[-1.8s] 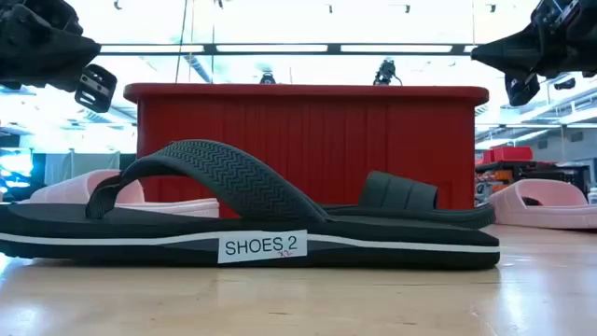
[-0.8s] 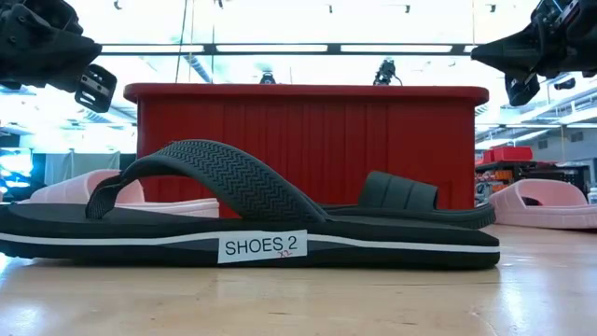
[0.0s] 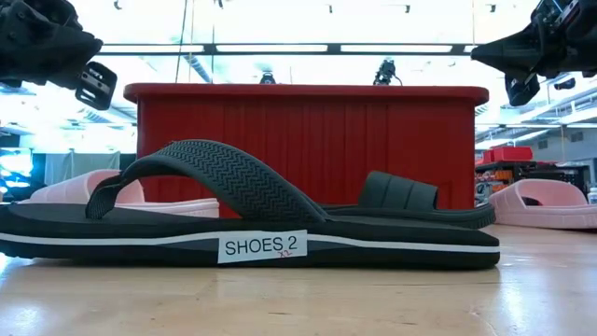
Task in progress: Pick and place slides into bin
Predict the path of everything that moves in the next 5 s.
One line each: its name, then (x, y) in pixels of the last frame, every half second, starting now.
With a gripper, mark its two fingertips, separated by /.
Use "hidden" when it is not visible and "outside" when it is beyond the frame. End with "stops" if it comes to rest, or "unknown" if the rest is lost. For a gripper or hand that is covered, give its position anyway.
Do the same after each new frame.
pink slide sandal: (552, 205) (552, 205) (552, 205) (552, 205) (552, 205) (552, 205) (552, 205) (552, 205) (550, 205) (561, 202) (470, 87)
robot's left gripper: (95, 46)/(89, 41) outside outside outside outside outside outside outside stops
robot's right gripper: (472, 52)/(472, 53) (472, 52)/(472, 53) (473, 42)/(472, 43) outside outside outside outside outside outside outside outside

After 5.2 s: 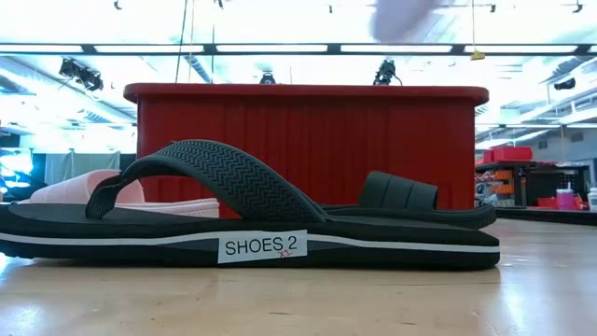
pink slide sandal: (405, 11) (387, 47) (377, 69) hidden hidden hidden hidden hidden hidden hidden hidden
pink slide sandal: (114, 201) (114, 201) (114, 201) (114, 201) (114, 201) (114, 201) (114, 201) (114, 201) (114, 201) (114, 201) (106, 179)
robot's left gripper: outside outside outside outside outside outside outside (84, 15)/outside (74, 127)/(94, 134) (84, 160)/(104, 177) (84, 170)/(85, 172)
robot's right gripper: outside outside (379, 94)/(379, 94) (388, 154)/(388, 154) (400, 162)/(401, 161) (402, 170)/(408, 165) (395, 111)/(404, 114) outside outside outside outside

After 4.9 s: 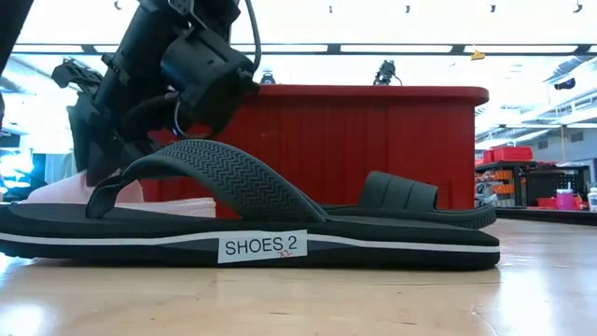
pink slide sandal: (111, 201) (84, 93) (328, 4) hidden hidden hidden hidden hidden hidden hidden hidden
black flip-flop with white label: (241, 220) (252, 222) (278, 239) stops
robot's left gripper: (82, 168)/(89, 178) (82, 84)/(81, 84) outside (311, 58)/(312, 58) (329, 148)/(329, 149) (339, 173)/(341, 175) (328, 174)/(336, 179) (354, 146)/(361, 154) (326, 34)/(334, 44) outside outside

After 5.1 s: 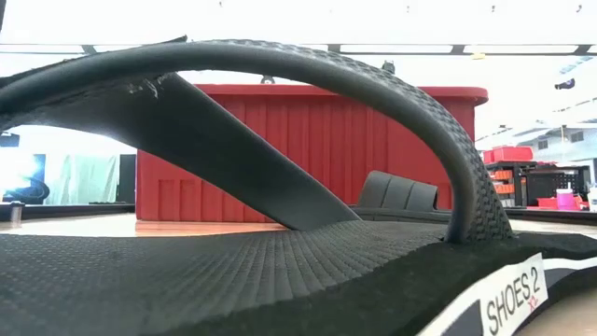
black flip-flop with white label: (278, 239) (278, 239) (278, 239) (265, 238) (259, 237) stops
robot's right gripper: outside outside outside outside outside outside (306, 20)/(306, 21) (249, 89)/(249, 90) (303, 101)/(303, 101) (330, 50)/(330, 51) outside

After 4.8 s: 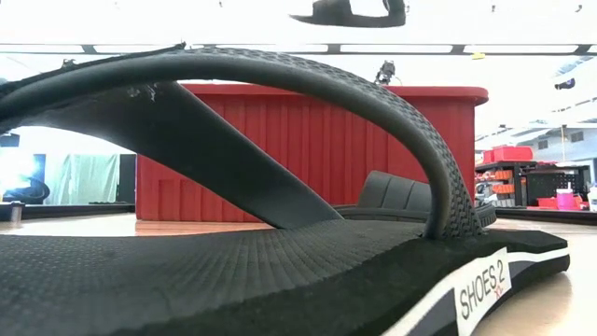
black slide sandal: (350, 13) (347, 2) (344, 2) (340, 3) (274, 31) hidden hidden hidden hidden hidden hidden
robot's left gripper: outside outside outside outside (265, 24)/(265, 24) (239, 98)/(239, 98) (236, 147)/(236, 146) (228, 147)/(229, 148) (237, 126)/(236, 129) (259, 98)/(258, 99) (252, 6)/(253, 4)
robot's right gripper: outside outside outside outside outside/(355, 3) outside/(356, 6) outside/(356, 6) outside/(356, 6) outside/(360, 10) outside/(379, 11) outside

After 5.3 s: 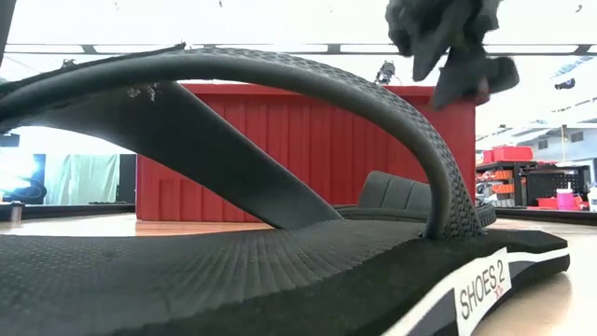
black slide sandal: (403, 205) (403, 205) (393, 206) (368, 206) (298, 206) (262, 206) (296, 118) (401, 77) (448, 154) stops
robot's right gripper: (415, 78)/(433, 104) (406, 151)/(434, 176) (407, 160)/(438, 183) (377, 173)/(405, 194) (326, 167)/(342, 186) (301, 181)/(305, 186) (326, 44)/(326, 44) outside outside (441, 25)/(430, 43) (410, 67)/(404, 88)

